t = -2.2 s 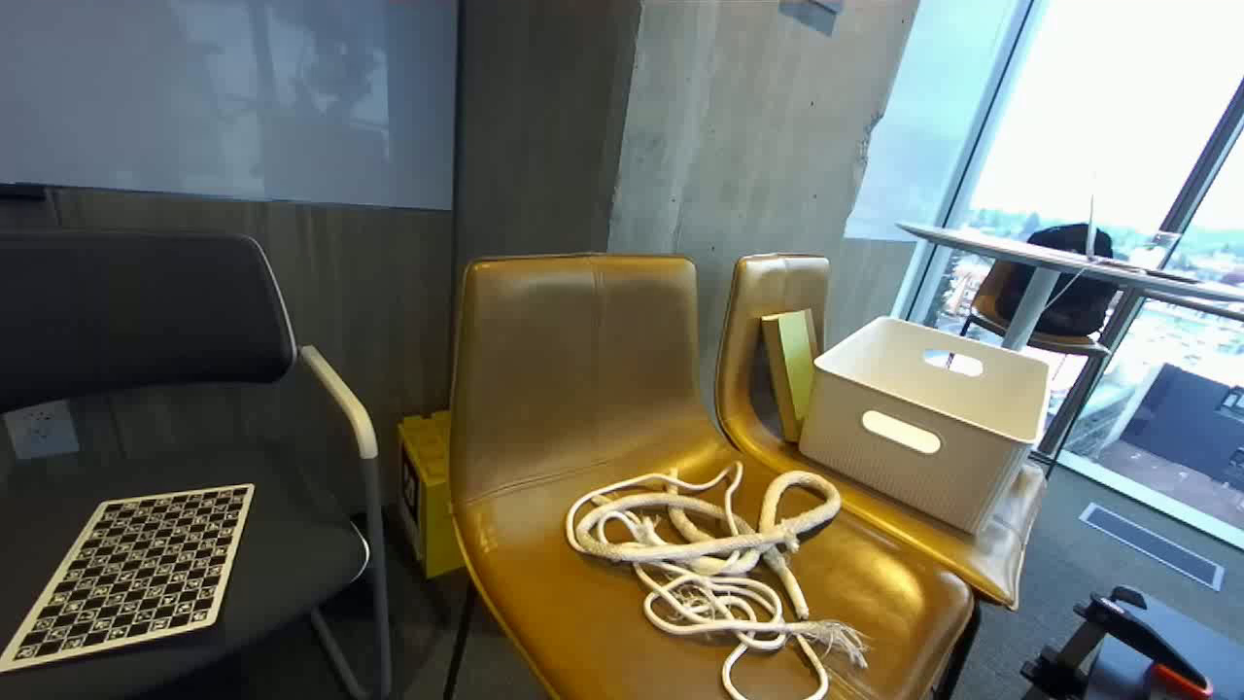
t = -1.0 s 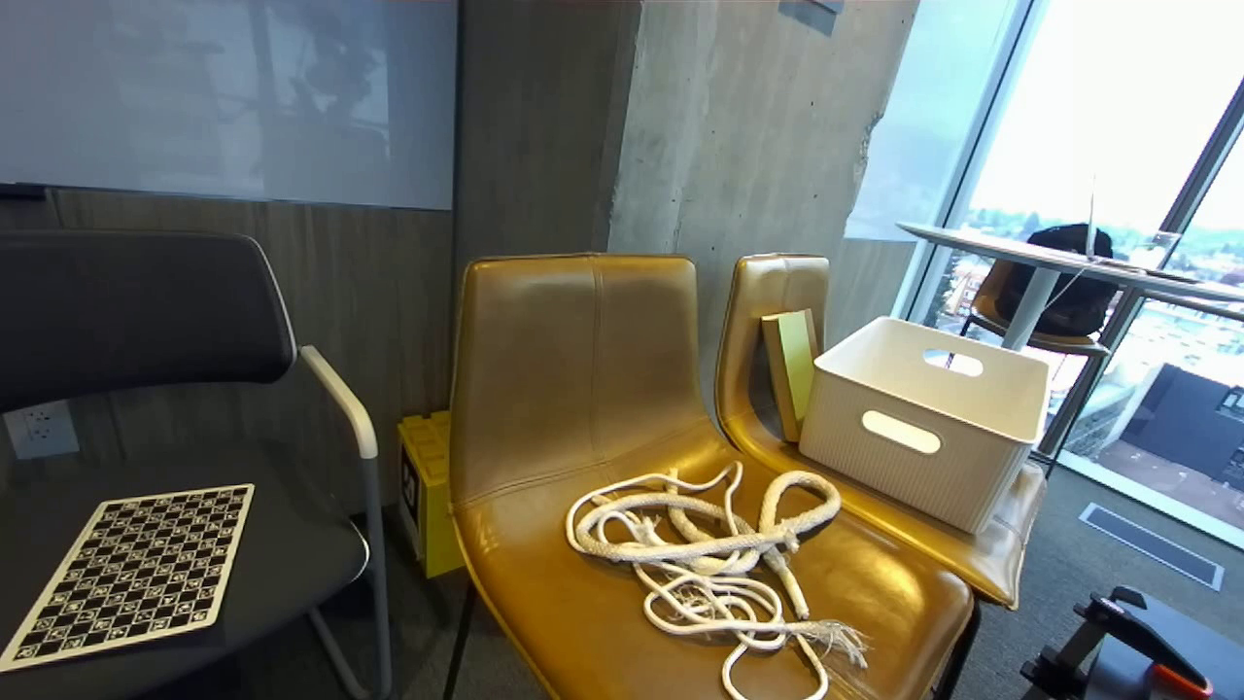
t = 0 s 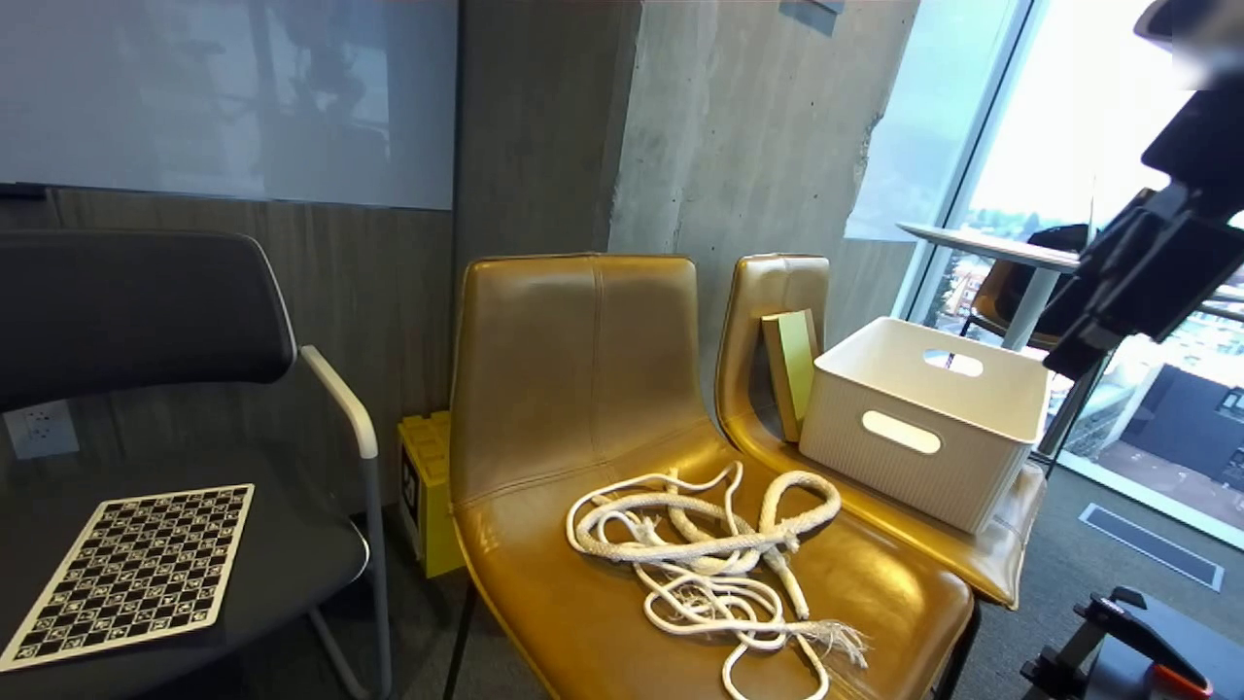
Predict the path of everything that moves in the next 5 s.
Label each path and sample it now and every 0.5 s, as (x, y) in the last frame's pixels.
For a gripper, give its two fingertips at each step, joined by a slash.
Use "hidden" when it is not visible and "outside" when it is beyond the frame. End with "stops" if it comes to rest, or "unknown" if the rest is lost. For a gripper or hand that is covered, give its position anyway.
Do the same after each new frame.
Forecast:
thick white rope: (673, 529) (673, 529) (673, 529) (673, 529) (673, 529) (673, 528) (672, 525) (671, 518) (669, 490) (656, 353) (636, 214)
gripper: (1046, 324)/(1052, 367) (877, 318)/(876, 379) (771, 391)/(773, 461) (716, 433)/(715, 502) (713, 434)/(705, 494) (720, 495)/(714, 554) (706, 521)/(703, 550) (700, 543)/(699, 550) (683, 498)/(682, 506) (694, 275)/(692, 283) outside

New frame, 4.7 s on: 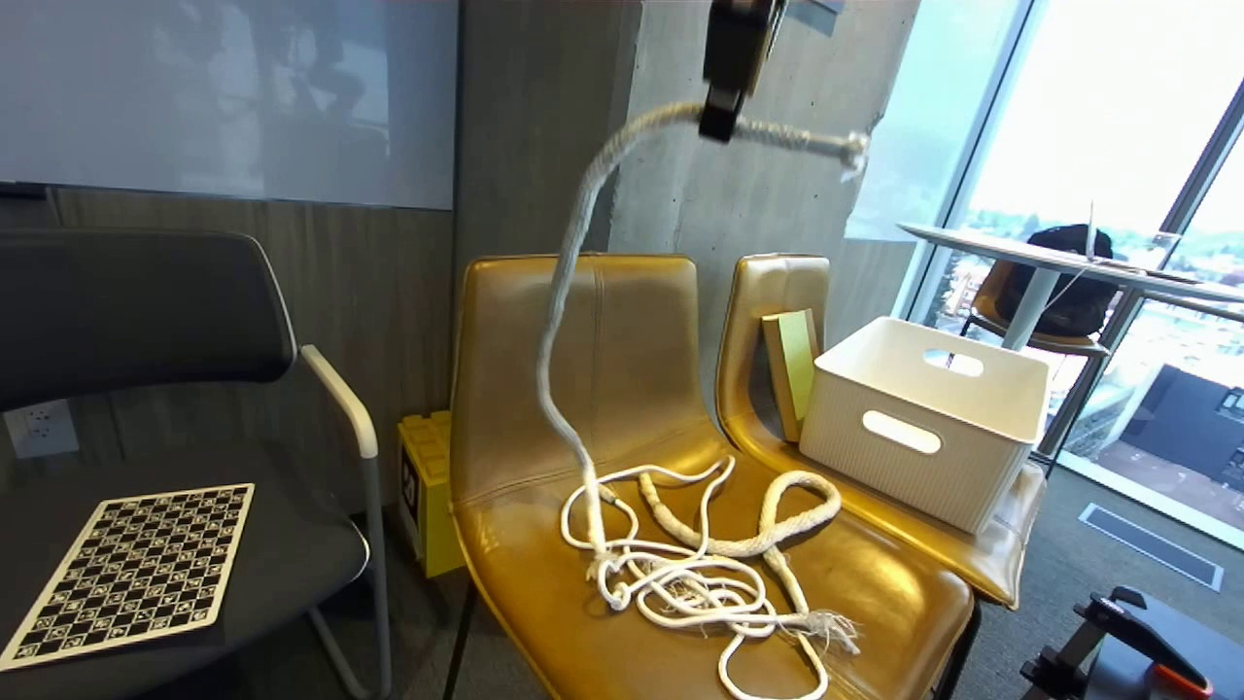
thick white rope: (645, 262) (627, 171) (749, 152) (881, 138) (994, 133) (986, 186) (978, 239) (922, 416) (917, 432) stops
gripper: (718, 129)/(715, 136) outside outside outside outside (1053, 96)/(1049, 94) (1060, 136)/(1055, 134) (1061, 152)/(1040, 144) (998, 164)/(989, 159) (876, 267)/(875, 295) (867, 376)/(875, 430)

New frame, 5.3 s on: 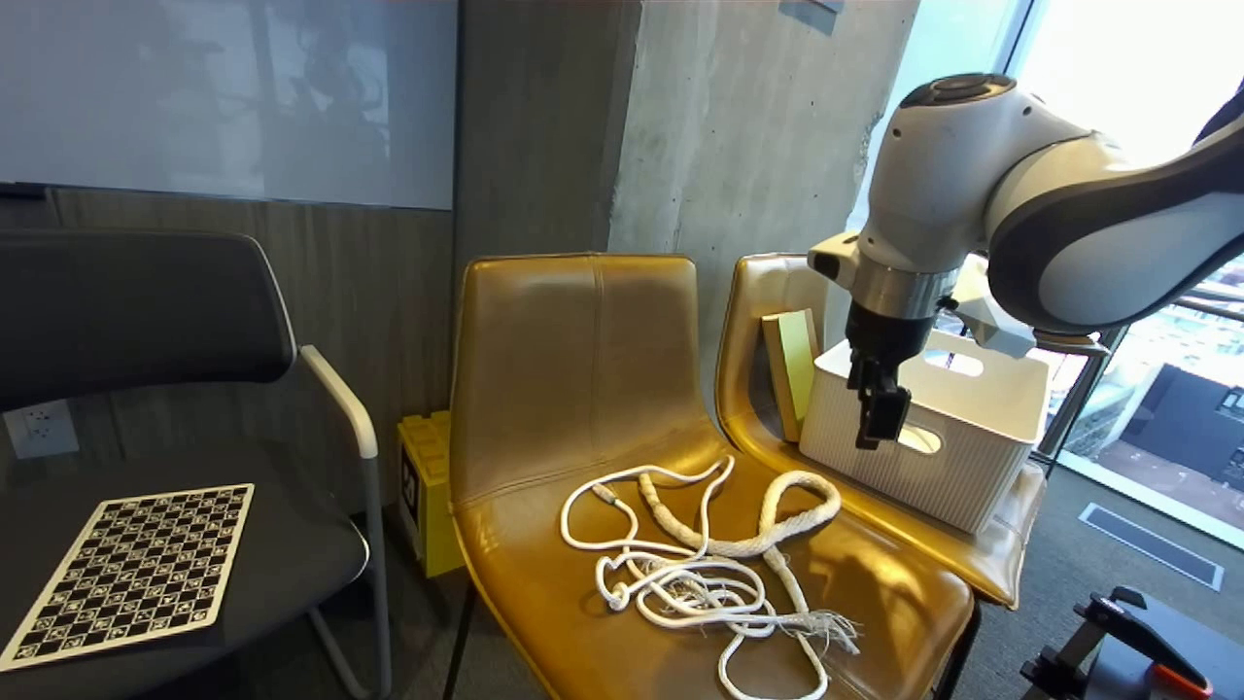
thick cream rope: (754, 527) (754, 527) (753, 526) (751, 523) (747, 506) (768, 433) (788, 361) (848, 247) (943, 136) (987, 147) (970, 248)
gripper: (854, 388)/(864, 443) (854, 454)/(869, 512) (820, 471)/(834, 531) (807, 475)/(813, 512) (809, 483)/(810, 490) (805, 459)/(805, 466) (823, 344)/(822, 351) (902, 154)/(898, 159) (1024, 29)/(1019, 31) (1052, 68)/(1047, 69) (1035, 160)/(1030, 161)

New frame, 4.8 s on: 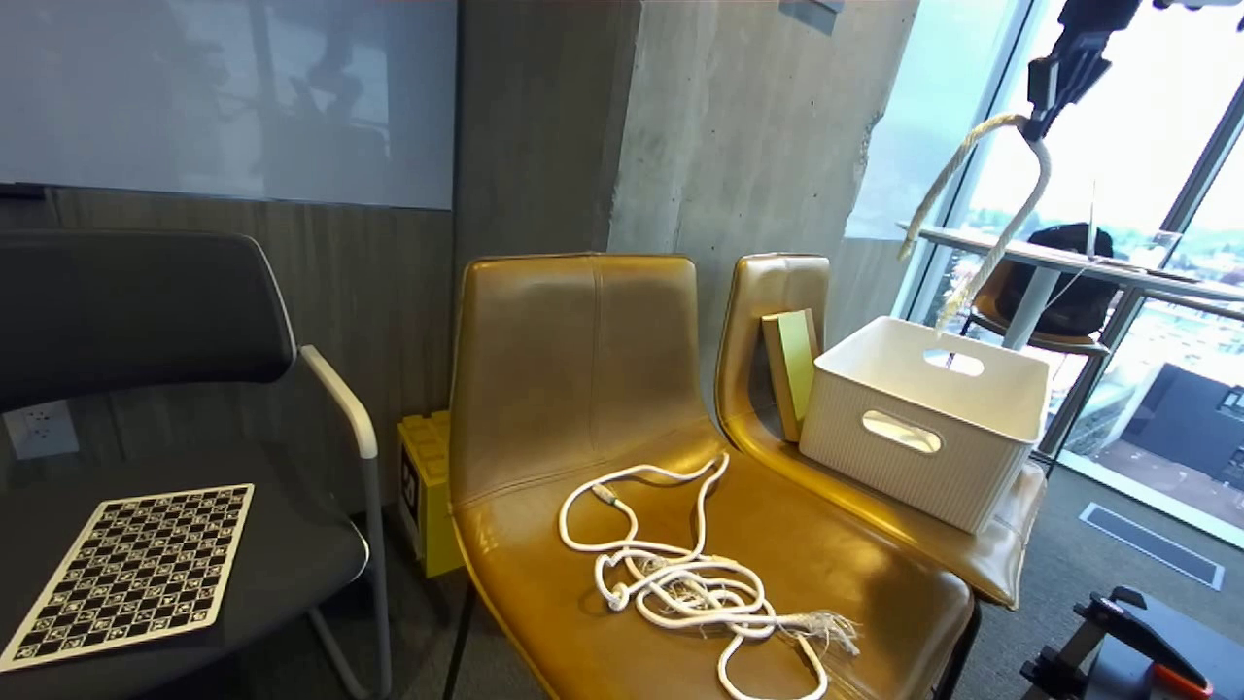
thick cream rope: (984, 206) (949, 312) (914, 418) (910, 432) (910, 432) hidden hidden hidden hidden hidden hidden
gripper: (1037, 137)/(1032, 138) (1030, 178)/(1025, 179) (1021, 202)/(1001, 208) (936, 240)/(917, 255) (892, 341)/(886, 371) (881, 490)/(886, 544) (869, 668)/outside (768, 626)/outside (717, 576)/(721, 677) (715, 624)/outside (745, 616)/outside

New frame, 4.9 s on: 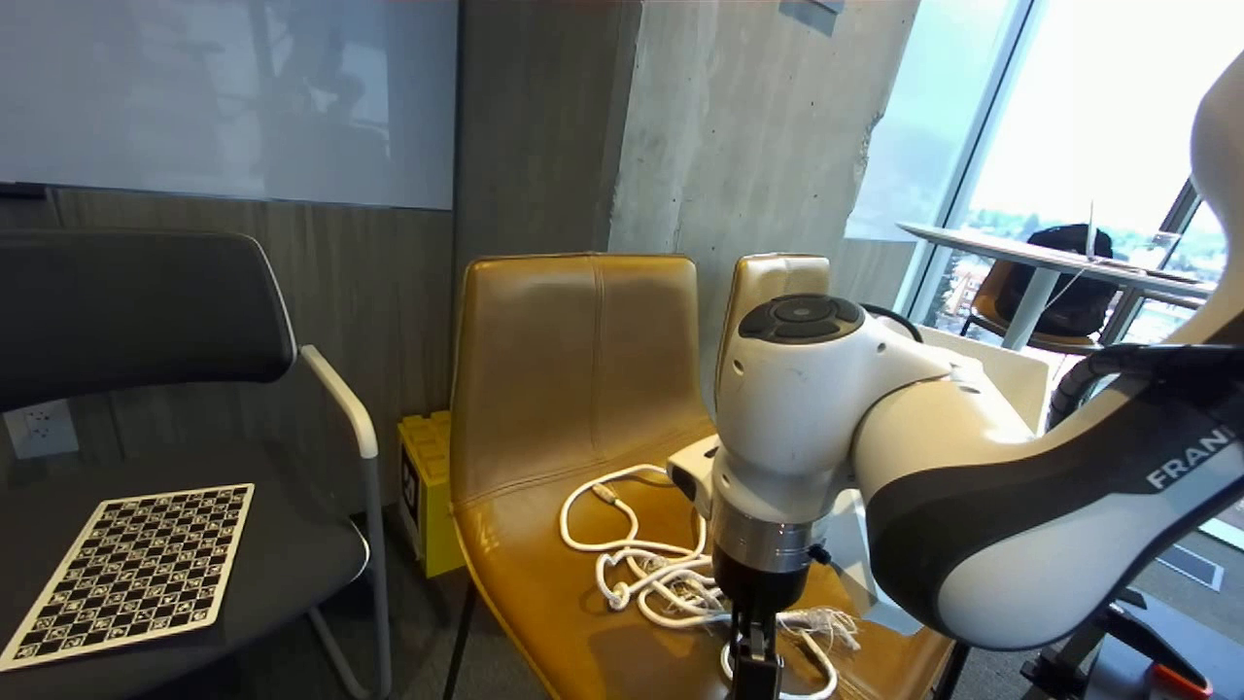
thin white frayed rope: (715, 601) (721, 607) (721, 607) (721, 607) (721, 607) (721, 607) (719, 610) (704, 599) (682, 578) (686, 449) (769, 205)
long white cord: (684, 570) (690, 574) (690, 574) (690, 574) (690, 574) (690, 574) (690, 577) (687, 575) (682, 568) (665, 491) (695, 361)
gripper: (741, 609)/(742, 698) (750, 636)/outside (750, 633)/outside (727, 623)/outside (708, 569)/(699, 652) (721, 581)/(712, 662) (719, 631)/(715, 682) (714, 651)/(714, 652) (685, 598)/(685, 598) (688, 397)/(688, 397) (754, 116)/(754, 116)

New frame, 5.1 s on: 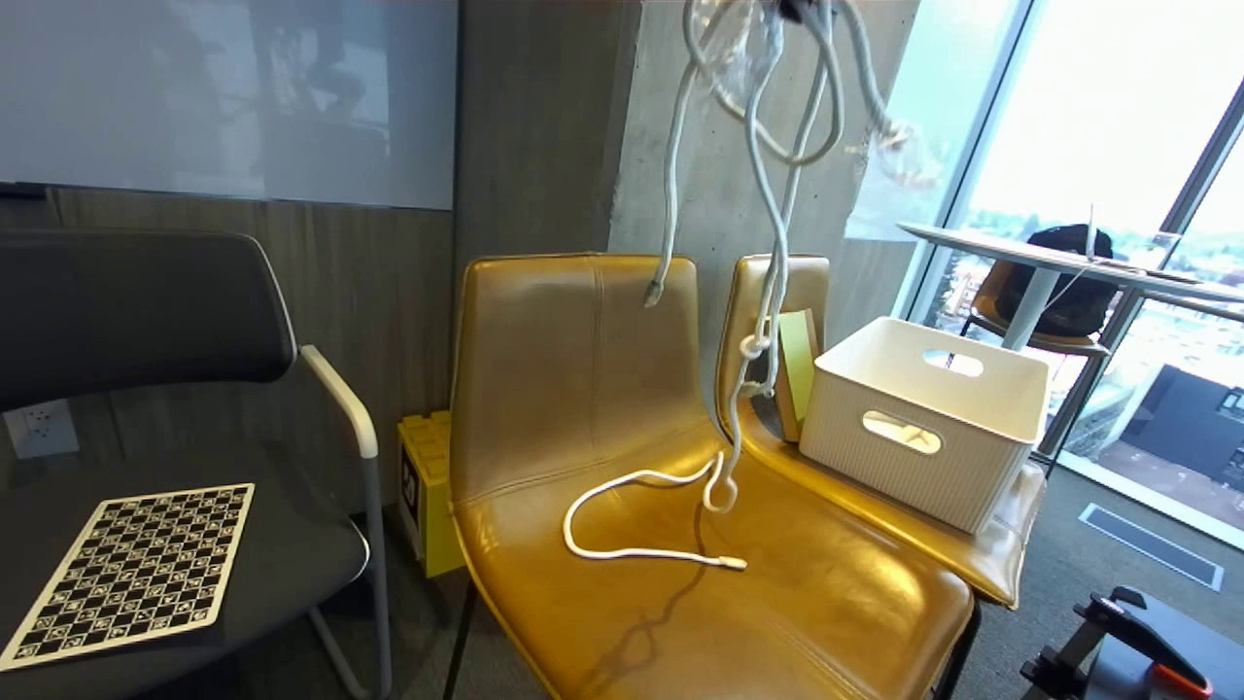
thin white frayed rope: (791, 140) (847, 33) (857, 16) (800, 215) (707, 550) stops
long white cord: (704, 327) (735, 288) (745, 281) (714, 381) (663, 550) stops
gripper: (781, 30)/(781, 30) outside outside outside outside (876, 15)/(873, 22) (823, 266)/(811, 294) (815, 445)/(805, 495) (780, 471)/(764, 521) (774, 472)/(753, 518) (772, 504)/(752, 553)

